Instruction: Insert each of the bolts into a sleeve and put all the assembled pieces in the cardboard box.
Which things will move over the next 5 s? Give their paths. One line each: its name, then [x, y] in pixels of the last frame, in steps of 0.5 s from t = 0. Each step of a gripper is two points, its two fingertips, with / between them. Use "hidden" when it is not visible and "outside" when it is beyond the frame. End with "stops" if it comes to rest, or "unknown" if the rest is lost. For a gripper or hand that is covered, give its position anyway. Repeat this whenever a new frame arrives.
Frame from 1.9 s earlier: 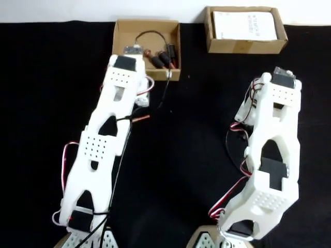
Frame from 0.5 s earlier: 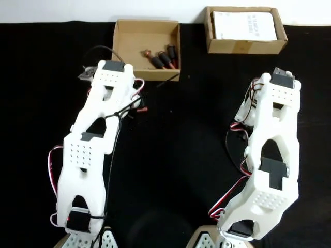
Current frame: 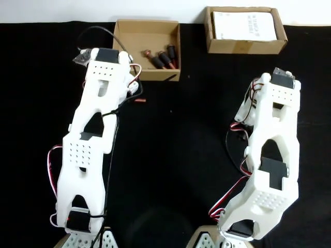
copper bolt: [132, 100] [132, 98] [130, 97] [126, 105] [123, 110] hidden [136, 110] [120, 119] [124, 90] [161, 101] [157, 109]
black sleeve: [243, 135] [243, 136] [241, 141] [241, 141] [241, 141] hidden [249, 117] [213, 112] [162, 131] hidden hidden
left gripper: [115, 95]/[127, 104] [115, 95]/[127, 105] [113, 88]/[126, 97] [112, 97]/[122, 103] [113, 104]/[120, 107] [121, 103]/[128, 106] [134, 101]/[142, 105] [116, 108]/[128, 113] [116, 78]/[134, 85] [155, 91]/[169, 97] [151, 100]/[163, 105]
right gripper: [241, 133]/[251, 136] [241, 134]/[251, 137] [237, 138]/[248, 142] [237, 138]/[248, 142] [238, 135]/[249, 138] [244, 125]/[254, 127] [244, 117]/[256, 119] [203, 109]/[219, 109] [151, 129]/[167, 126] [147, 134]/[162, 137] [147, 134]/[161, 137]

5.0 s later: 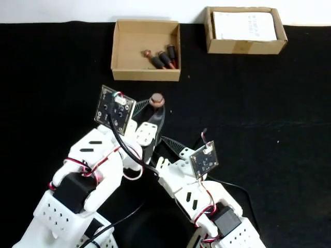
copper bolt: [156, 110] [159, 117] [160, 121] [161, 129] hidden [179, 126] [179, 76] [164, 50] [159, 49] [158, 51] [149, 65]
black sleeve: hidden hidden [161, 131] [162, 133] hidden [179, 129] [179, 80] [164, 53] [159, 52] [158, 54] [143, 65]
left gripper: [151, 101]/[163, 106] [154, 108]/[165, 113] [154, 112]/[166, 117] [154, 122]/[166, 128] [150, 131]/[167, 144] [83, 94]/[94, 99] [76, 123]/[84, 126] [81, 144]/[87, 145] [82, 150]/[88, 151] [84, 155]/[90, 156] [85, 155]/[91, 156]
right gripper: [147, 134]/[161, 137] [148, 134]/[162, 137] [151, 133]/[166, 135] [153, 134]/[167, 135] [153, 134]/[168, 135] [166, 125]/[182, 122] [169, 73]/[185, 71] [157, 48]/[171, 48] [153, 48]/[164, 48] [153, 52]/[164, 51] [153, 51]/[172, 50]

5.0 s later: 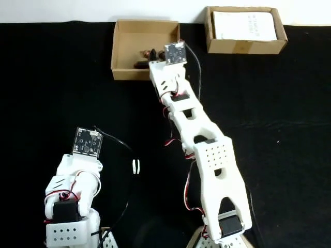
left gripper: [85, 155]/[91, 156] [86, 156]/[92, 157] [91, 161]/[97, 163] [98, 170]/[104, 172] stops
right gripper: [153, 51]/[172, 50] [162, 53]/[180, 54] [192, 95]/[205, 97] [229, 171]/[236, 173] [231, 176]/[238, 178] stops

